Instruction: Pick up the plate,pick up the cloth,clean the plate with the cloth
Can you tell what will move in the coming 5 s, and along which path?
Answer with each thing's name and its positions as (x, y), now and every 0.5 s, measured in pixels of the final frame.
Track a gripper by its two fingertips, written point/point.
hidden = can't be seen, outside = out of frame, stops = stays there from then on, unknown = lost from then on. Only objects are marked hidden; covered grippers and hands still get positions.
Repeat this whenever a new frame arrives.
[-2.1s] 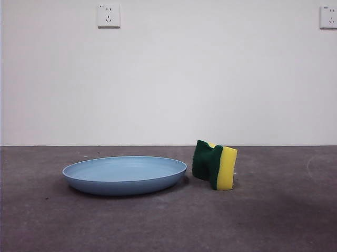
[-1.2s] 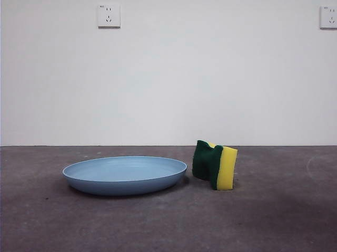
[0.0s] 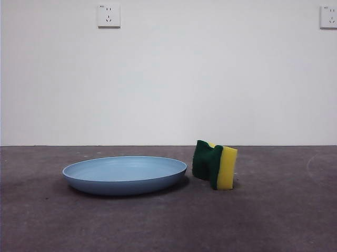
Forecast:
blue plate: (125, 175) (125, 175) (125, 175) (125, 175) (122, 168) (90, 85) (67, 61) (68, 64) (71, 63) (89, 84) (168, 100)
yellow and green sponge: (215, 165) (215, 165) (215, 165) (215, 165) (215, 165) (216, 165) (226, 166) (239, 171) (238, 168) (227, 131) (197, 67)
left gripper: outside (25, 74)/(7, 90) (60, 105)/(33, 119) (84, 154)/(61, 161) (78, 165)/(73, 167) (50, 65)/(46, 67) (28, 38)/(23, 39) (30, 41)/(25, 42) (33, 41)/(29, 42) (50, 63)/(46, 64) (121, 84)/(117, 85)
right gripper: outside (305, 51)/(320, 58) (290, 49)/(328, 65) (289, 48)/(326, 64) (278, 48)/(315, 66) (198, 84)/(229, 105) (178, 145)/(209, 154) (209, 146)/(241, 146) (221, 169)/(249, 163) (227, 128)/(235, 126) (197, 62)/(204, 64)

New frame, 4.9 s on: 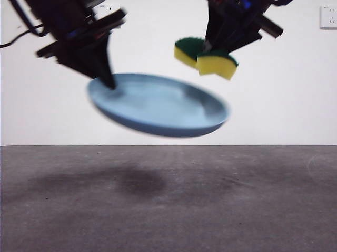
blue plate: (158, 105) (189, 88) (181, 90) (196, 71) (195, 76) (151, 118) (132, 176) stops
yellow and green sponge: (206, 57) (175, 92) (215, 87) (172, 77) (201, 55) (196, 17) (251, 5) (226, 107) (242, 169) (247, 172) (247, 172)
left gripper: (114, 88)/(109, 89) (140, 73)/(135, 75) (132, 78)/(127, 79) (145, 62)/(140, 64) (141, 72)/(136, 73) (110, 98)/(105, 98) (95, 155)/(83, 156) (121, 44)/(86, 65) outside outside outside
right gripper: (205, 52)/(212, 55) (177, 84)/(185, 87) (213, 87)/(220, 86) (176, 71)/(183, 74) (203, 53)/(209, 53) (194, 9)/(201, 12) outside (224, 106)/(231, 104) (234, 163)/(252, 162) (229, 119)/(272, 123) (264, 18)/(286, 25)

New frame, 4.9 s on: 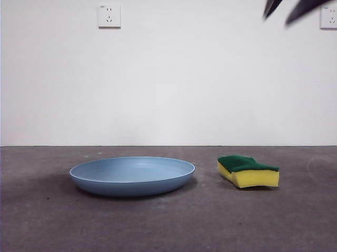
right gripper: (264, 18)/(286, 25) outside (321, 13)/(323, 17) (321, 14)/(323, 18) (321, 15)/(323, 19) (321, 15)/(323, 19) (321, 15)/(323, 19) (321, 15)/(323, 19) (321, 15)/(323, 19) (321, 15)/(323, 19) outside

